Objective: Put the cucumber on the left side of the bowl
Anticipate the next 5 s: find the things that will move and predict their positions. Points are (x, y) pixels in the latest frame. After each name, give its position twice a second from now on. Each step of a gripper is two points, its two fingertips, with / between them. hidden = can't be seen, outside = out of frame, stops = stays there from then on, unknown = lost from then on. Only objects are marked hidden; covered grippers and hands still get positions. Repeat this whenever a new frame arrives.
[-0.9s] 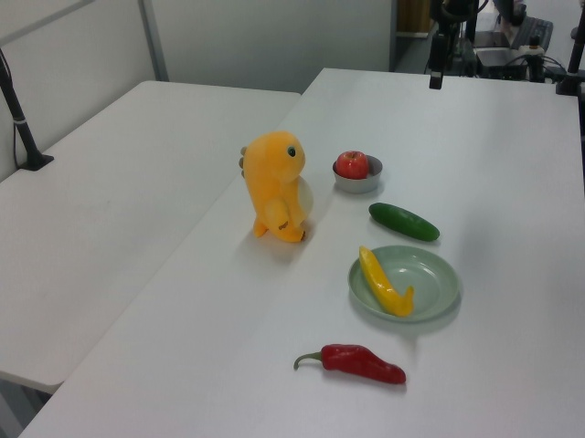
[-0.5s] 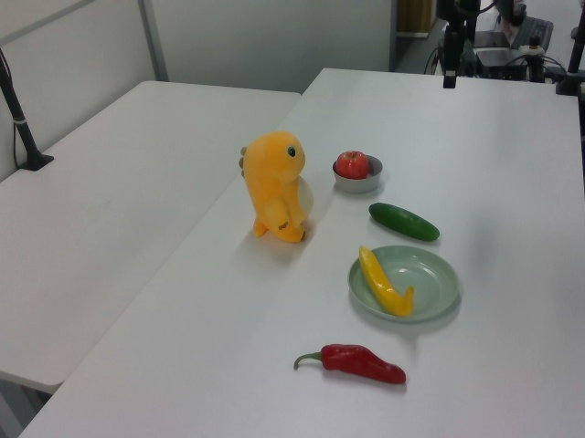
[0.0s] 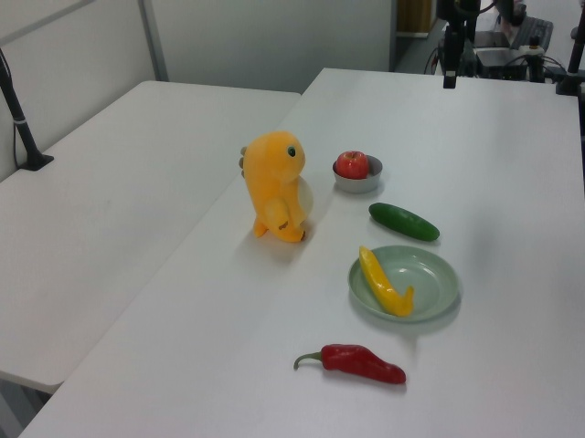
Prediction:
green cucumber: (404, 222) (404, 222) (404, 222) (404, 222) (404, 222) (404, 222) (404, 222) (404, 222) (403, 222) (395, 210) (379, 189)
gripper: (452, 71)/(448, 88) (452, 71)/(448, 88) (448, 71)/(444, 88) (426, 98)/(414, 114) (422, 147)/(399, 163) (415, 194)/(390, 211) (415, 203)/(390, 220) (409, 218)/(391, 233) (406, 221)/(394, 232) (399, 213)/(387, 223) (382, 187)/(377, 199)

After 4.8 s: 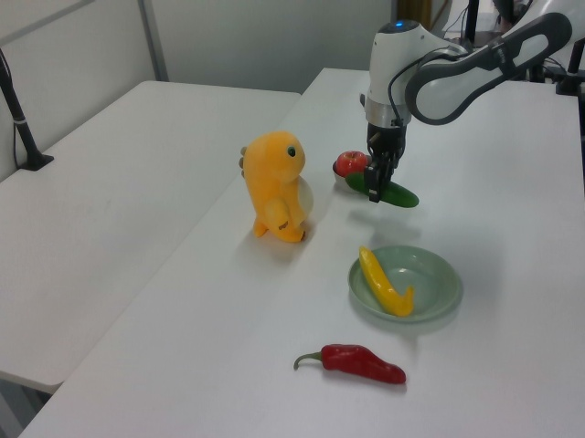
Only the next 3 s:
green cucumber: (382, 191) (373, 186) (364, 182) (358, 187) (360, 201) stops
gripper: (383, 189)/(375, 200) (382, 187)/(378, 199) (360, 181)/(354, 192) (360, 178)/(351, 192) (362, 172)/(350, 192) (373, 152)/(356, 171) (427, 93)/(411, 114)

